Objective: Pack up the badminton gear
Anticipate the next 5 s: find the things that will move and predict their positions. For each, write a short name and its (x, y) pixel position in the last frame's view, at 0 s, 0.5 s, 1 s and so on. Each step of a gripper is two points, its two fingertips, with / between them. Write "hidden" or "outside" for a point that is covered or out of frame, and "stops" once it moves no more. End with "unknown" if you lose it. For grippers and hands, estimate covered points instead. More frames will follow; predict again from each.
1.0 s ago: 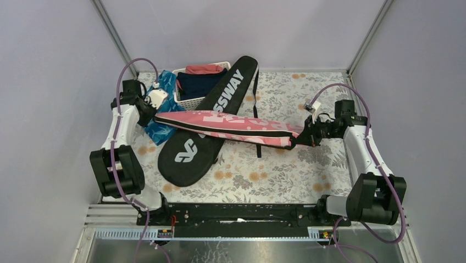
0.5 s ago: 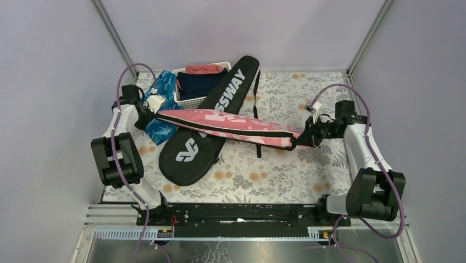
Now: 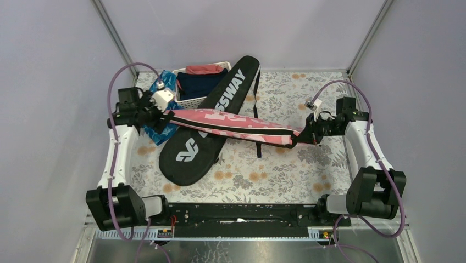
pink racket bag: (228, 126) (228, 127) (229, 126) (214, 116) (201, 107) (203, 110) (199, 113) stops
white shuttlecock tube: (355, 159) (355, 159) (355, 159) (355, 159) (355, 159) (355, 159) (355, 159) (353, 159) (326, 144) (293, 136) (287, 136)
blue plastic bag: (160, 108) (154, 101) (154, 101) (156, 105) stops
robot's left gripper: (155, 110)/(169, 123) (222, 116)/(225, 136) (240, 126)/(240, 126) (223, 104)/(223, 104) (189, 99)/(189, 99) (179, 102)/(187, 102) (166, 89)/(183, 93) (166, 91)/(184, 94) (164, 87)/(182, 91) (164, 90)/(182, 94) (158, 90)/(177, 94)
robot's right gripper: (296, 139)/(296, 139) (296, 139)/(296, 139) (296, 136)/(297, 135) (298, 115)/(311, 105) (299, 108)/(315, 101) (314, 118)/(334, 113) (342, 143)/(364, 138) (347, 160)/(364, 158) (320, 144)/(331, 140) (285, 135)/(294, 129) (280, 131)/(295, 124)

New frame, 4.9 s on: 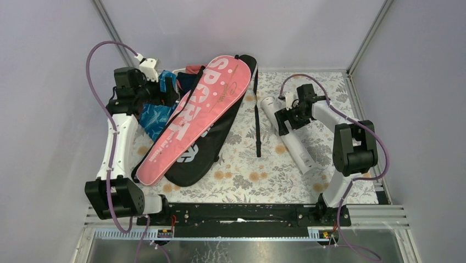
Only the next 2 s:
robot's right gripper: (280, 134)/(294, 127) (288, 111)/(306, 101) (294, 111)/(314, 101) (295, 111)/(316, 100) unknown

